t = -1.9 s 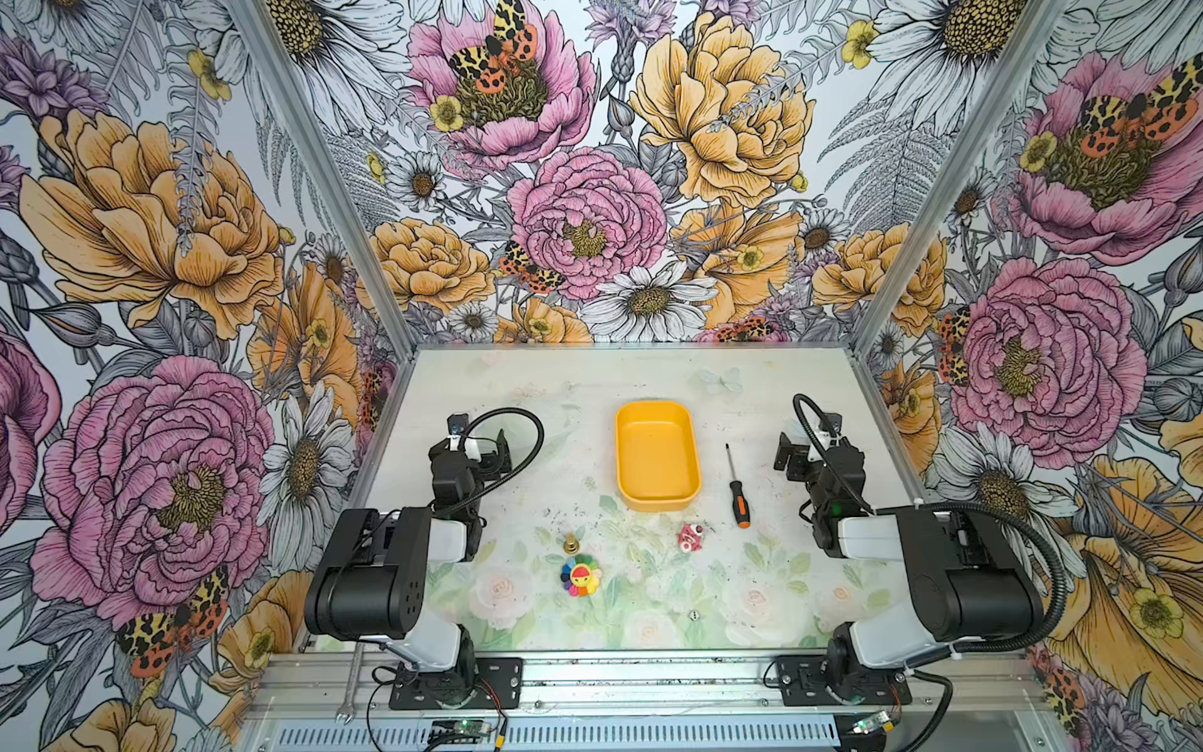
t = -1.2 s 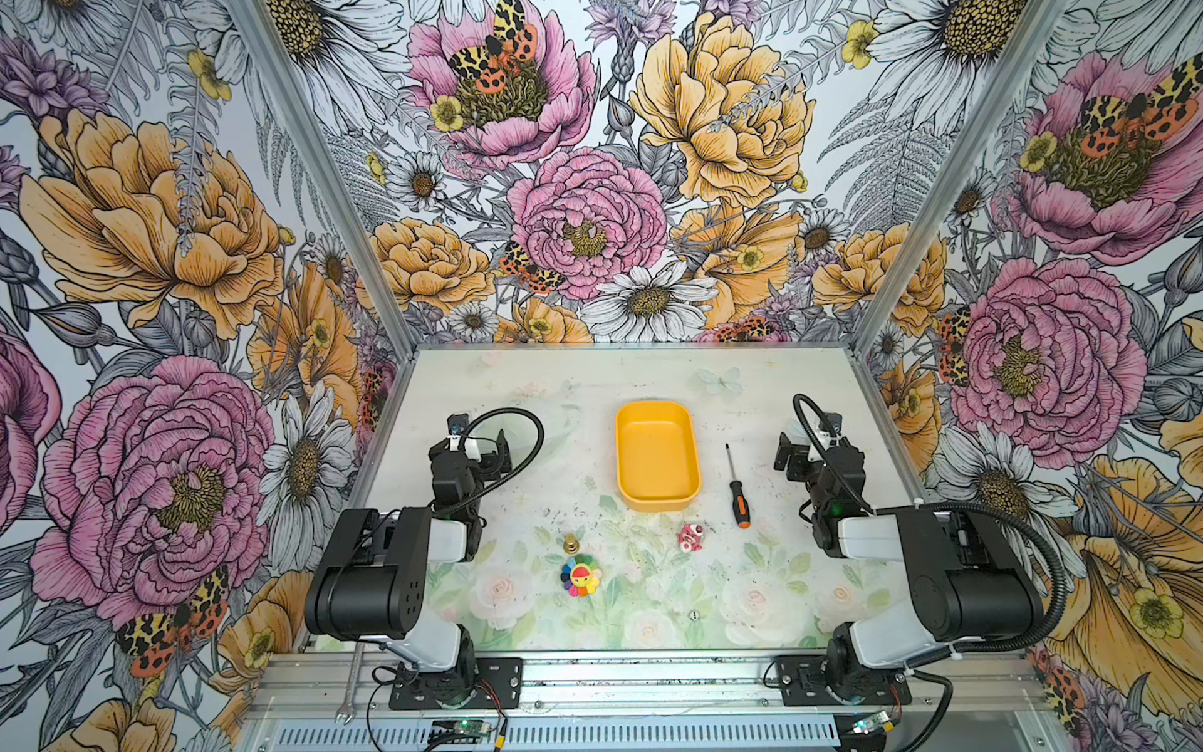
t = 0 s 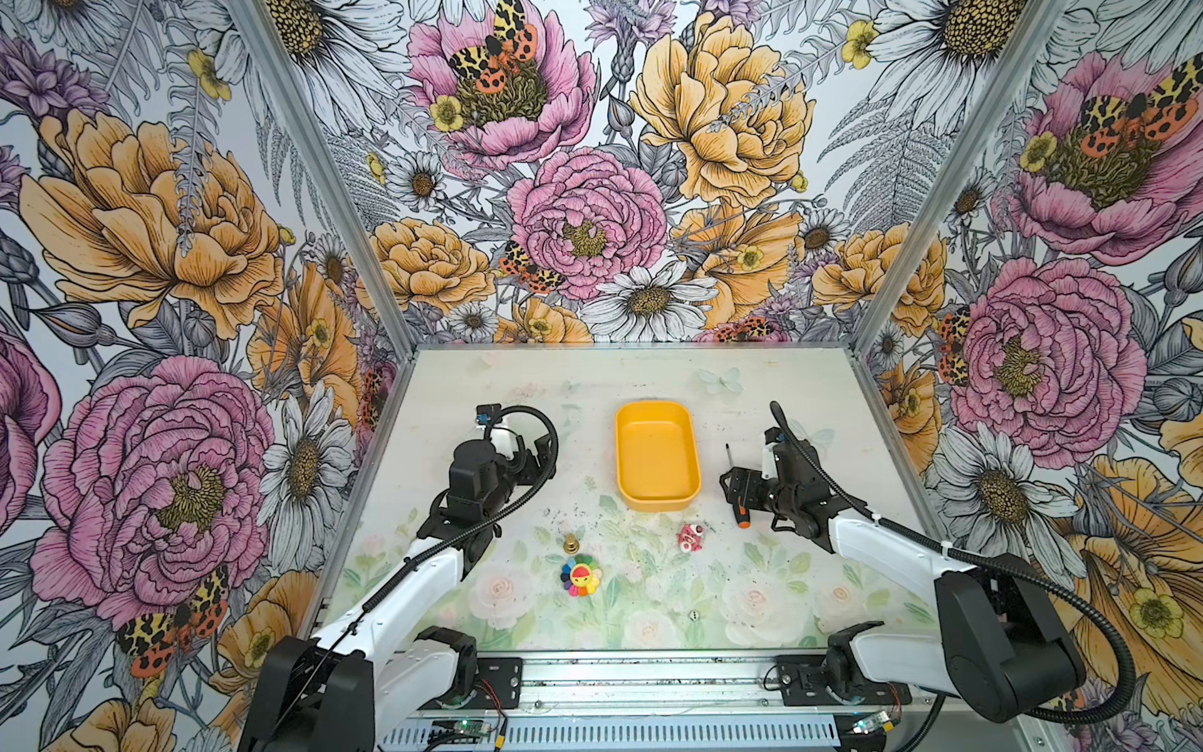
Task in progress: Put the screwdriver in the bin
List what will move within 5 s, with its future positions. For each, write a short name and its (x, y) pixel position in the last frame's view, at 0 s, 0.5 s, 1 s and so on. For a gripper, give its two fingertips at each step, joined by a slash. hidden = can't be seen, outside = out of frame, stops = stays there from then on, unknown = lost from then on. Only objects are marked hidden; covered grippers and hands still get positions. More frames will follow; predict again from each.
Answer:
black and orange screwdriver: (737, 493) (737, 493) (737, 493) (738, 493) (740, 491) (751, 447) (711, 407) (666, 425) hidden hidden hidden
left gripper: (504, 431)/(551, 436) (515, 443)/(557, 448) (521, 449)/(562, 454) stops
right gripper: (722, 478)/(759, 474) (723, 496)/(757, 489) (726, 504)/(756, 497) (731, 504)/(751, 500) (733, 503)/(748, 501) (741, 460)/(757, 459) (701, 423)/(718, 423) (657, 439)/(672, 439) (646, 461)/(661, 461) (645, 470)/(660, 470) (645, 473)/(660, 473)

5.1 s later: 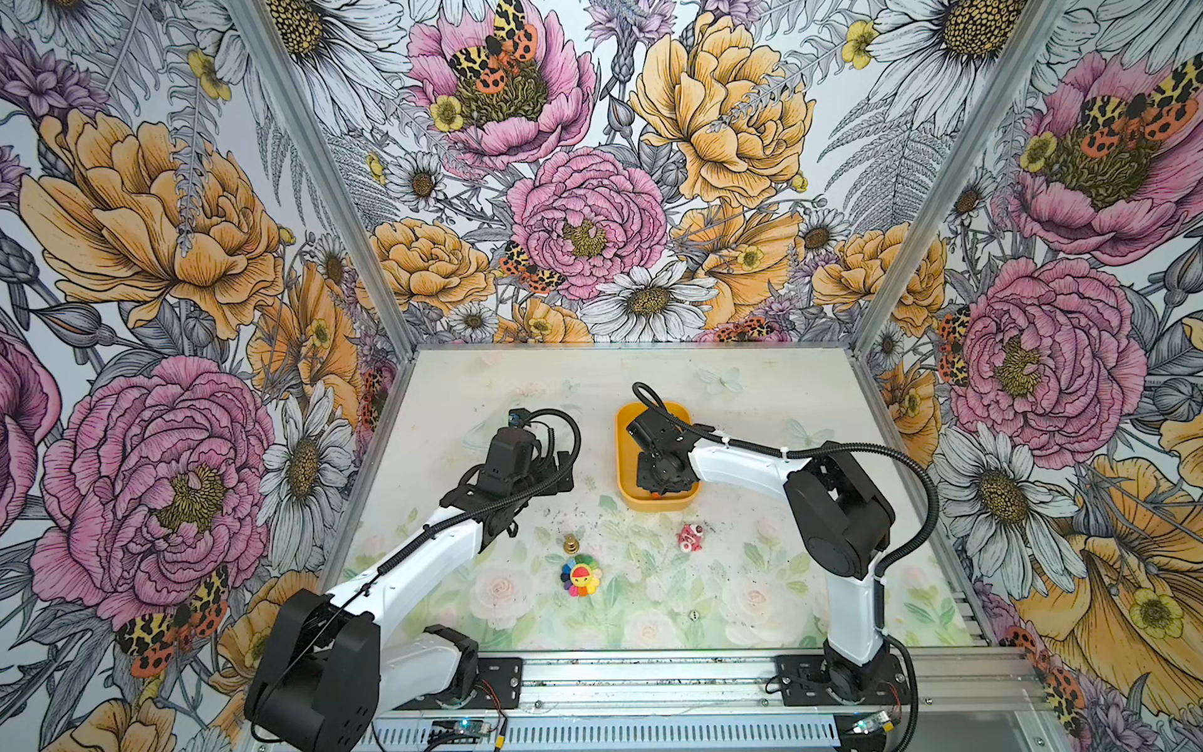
left gripper: (530, 449)/(571, 457) (532, 449)/(571, 457) (534, 447)/(573, 455) (536, 447)/(575, 455) (538, 447)/(577, 455) (509, 436)/(560, 440) (444, 438)/(507, 440) (452, 442)/(510, 440) (446, 437)/(503, 430) stops
right gripper: (645, 474)/(660, 474) (645, 474)/(660, 474) (641, 470)/(669, 470) (660, 438)/(688, 438) (761, 434)/(789, 434) (784, 438)/(810, 438) (790, 439)/(816, 439) stops

